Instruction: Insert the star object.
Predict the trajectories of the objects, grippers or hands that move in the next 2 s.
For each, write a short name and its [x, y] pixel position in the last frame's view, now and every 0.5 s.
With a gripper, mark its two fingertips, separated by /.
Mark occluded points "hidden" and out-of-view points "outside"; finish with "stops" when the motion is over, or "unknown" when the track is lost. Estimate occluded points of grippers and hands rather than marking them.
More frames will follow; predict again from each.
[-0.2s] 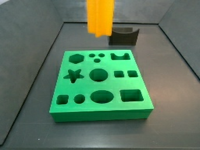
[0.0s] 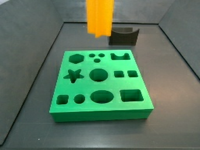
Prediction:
orange star peg: [100, 7] [82, 25] [70, 41] [69, 48] [68, 49]
robot gripper: outside outside [54, 32]/[84, 30] [54, 42]/[82, 40] [53, 44]/[82, 41]

